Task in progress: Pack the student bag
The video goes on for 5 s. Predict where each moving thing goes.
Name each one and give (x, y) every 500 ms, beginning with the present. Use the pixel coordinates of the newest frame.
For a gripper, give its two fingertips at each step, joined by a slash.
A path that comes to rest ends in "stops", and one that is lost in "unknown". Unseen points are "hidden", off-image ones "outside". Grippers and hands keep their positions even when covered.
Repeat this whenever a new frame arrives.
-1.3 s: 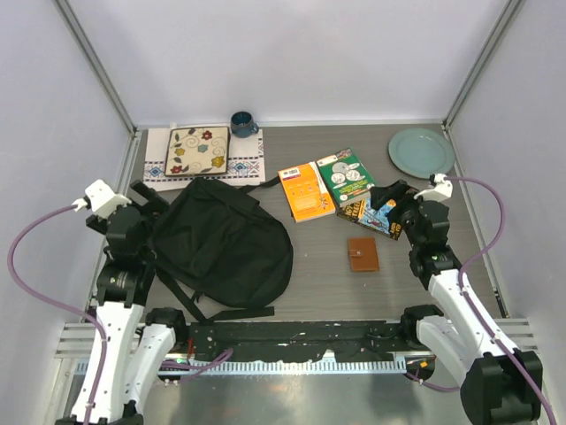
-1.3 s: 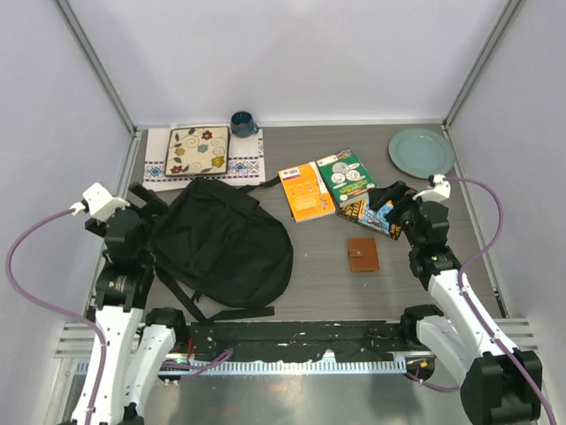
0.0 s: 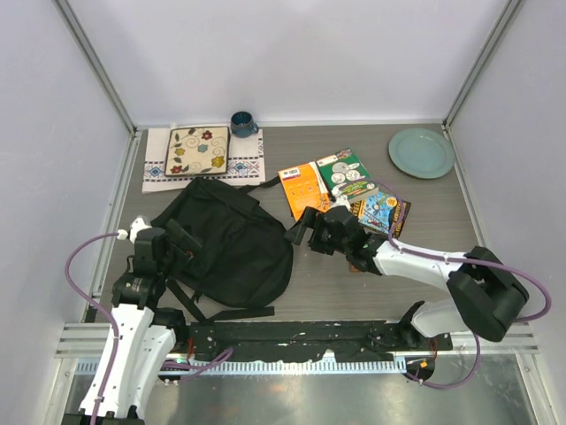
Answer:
black backpack: (225, 243) (233, 237) (242, 231) (249, 227) stops
robot's left gripper: (180, 263)/(201, 241) (184, 267)/(204, 246) (187, 266)/(206, 245) (199, 275)/(215, 254) (218, 277)/(236, 263) (226, 268)/(232, 263) (229, 262)/(229, 262) stops
robot's right gripper: (285, 235)/(307, 242) (279, 243)/(291, 247) (281, 221)/(282, 221) (305, 208)/(305, 209) (307, 210)/(307, 210) (306, 213)/(306, 214) (306, 207)/(328, 212) (275, 270)/(289, 269) (251, 288)/(264, 286) (238, 284)/(247, 283) (241, 281)/(250, 279)

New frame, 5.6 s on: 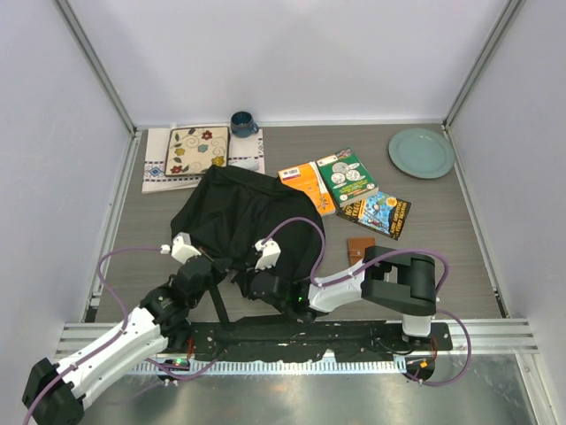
black backpack: (249, 224) (249, 224) (248, 223) (248, 221) (241, 225) (246, 227) (245, 229) (245, 229) (244, 230) (240, 233) (226, 237)
robot's left gripper: (230, 260)/(230, 260) (231, 260)/(231, 260) (231, 259)/(231, 259) (228, 259)/(228, 259) (222, 261)/(222, 261) (218, 248)/(243, 244) (250, 278)/(274, 273) (257, 284)/(276, 269) (263, 279)/(272, 269) (254, 276)/(254, 276) (237, 280)/(237, 280)
robot's right gripper: (238, 278)/(244, 276) (240, 276)/(245, 274) (246, 273)/(246, 273) (263, 279)/(263, 279) (288, 283)/(288, 283) (295, 285)/(295, 285) (295, 283)/(295, 283) (297, 282)/(297, 282) (297, 286)/(297, 286) (301, 282)/(301, 282) (324, 263)/(324, 263)

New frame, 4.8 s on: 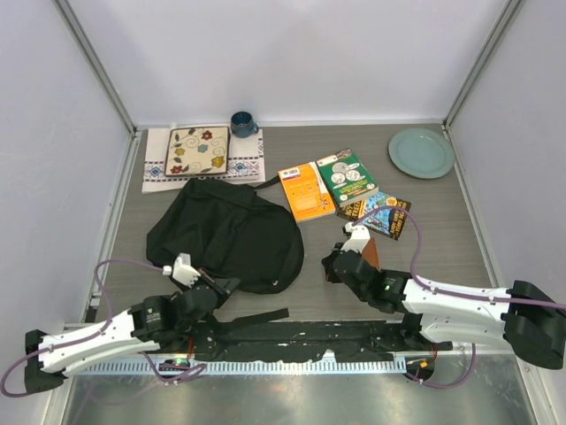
robot's left gripper: (238, 280)/(238, 280) (242, 284)/(242, 284) (244, 288)/(244, 288) (245, 281)/(245, 281) (242, 288)/(242, 288) (242, 289)/(242, 289) (241, 288)/(241, 288) (241, 289)/(241, 289) (242, 290)/(242, 290) (237, 287)/(259, 281) (247, 282)/(273, 281)
robot's right gripper: (324, 261)/(324, 261) (289, 285)/(302, 279) (260, 284)/(275, 271) (261, 289)/(270, 276) (267, 280)/(276, 269) (265, 286)/(273, 276) (267, 284)/(272, 279) (271, 276)/(271, 276) (286, 243)/(286, 243) stops

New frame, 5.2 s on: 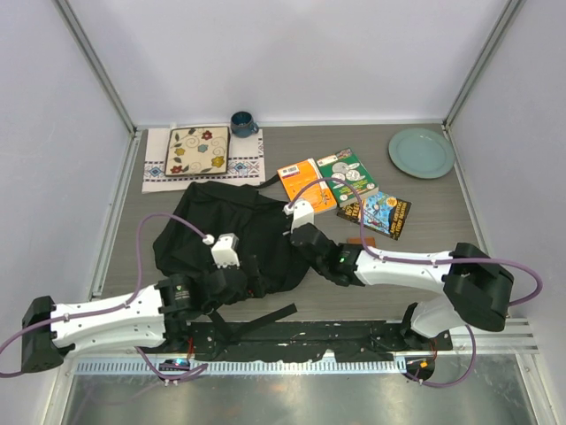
black backpack: (231, 239) (230, 240) (230, 240) (230, 240) (230, 240) (235, 252) (234, 258) (233, 259) (233, 259) (233, 261) (229, 264)
robot's left gripper: (243, 282)/(269, 280) (228, 290)/(254, 283) (259, 277)/(284, 283) (276, 273)/(301, 286) (291, 281)/(291, 281) (294, 298)/(294, 298) (279, 310)/(290, 317) (269, 281)/(295, 293) (276, 267)/(303, 276) (301, 272)/(301, 272) (294, 288)/(294, 288)

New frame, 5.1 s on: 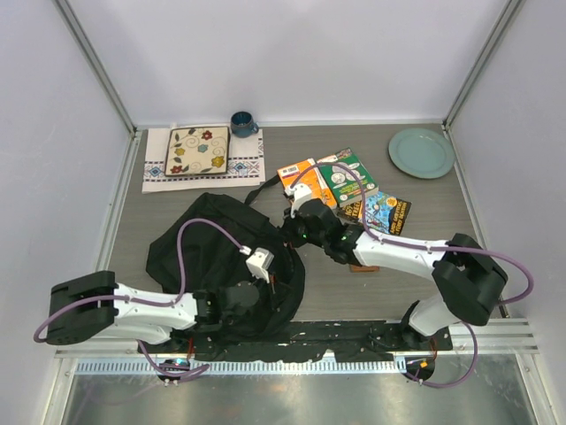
black backpack: (228, 266) (222, 263) (222, 258) (227, 256) (231, 257) (232, 257) (234, 257) (235, 258) (238, 258) (240, 257) (239, 251)
robot's left gripper: (293, 289)/(293, 289) (283, 288)/(283, 288) (283, 276)/(283, 276) (282, 245)/(310, 248) (250, 251)/(278, 248) (253, 257)/(279, 255) (266, 261)/(291, 259) (281, 256)/(302, 251) (284, 256)/(301, 251) (294, 252)/(294, 252) (276, 238)/(276, 238)
robot's right gripper: (282, 230)/(282, 230) (258, 225)/(258, 225) (269, 210)/(270, 210) (299, 194)/(318, 196) (292, 247)/(307, 250) (293, 262)/(298, 263) (300, 268)/(300, 269) (300, 268)/(300, 268) (302, 269)/(302, 269) (303, 267)/(304, 267) (309, 256)/(310, 257)

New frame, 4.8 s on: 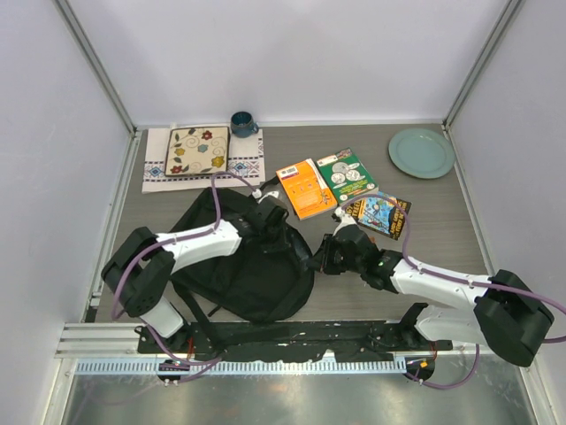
black backpack: (241, 255) (235, 243) (232, 244) stops
green book: (347, 177) (347, 177) (347, 177) (347, 177) (347, 177) (347, 177) (348, 177) (352, 174) (353, 156) (339, 155) (320, 164)
robot's left gripper: (289, 246)/(289, 246) (256, 223)/(256, 223) (258, 214)/(258, 214) (255, 215)/(270, 212) (270, 172)/(293, 164) (311, 177)/(333, 167) (329, 187)/(348, 175) (335, 187)/(352, 175) (327, 185)/(347, 173) (290, 162)/(305, 151) (290, 160)/(301, 152)
robot's right gripper: (308, 264)/(309, 264) (307, 252)/(307, 252) (299, 248)/(306, 248) (324, 221)/(346, 226) (364, 182)/(384, 196) (372, 163)/(387, 177) (360, 169)/(372, 180) (366, 174)/(368, 176) (368, 153)/(370, 156) (366, 149)/(367, 152) (332, 160)/(333, 162)

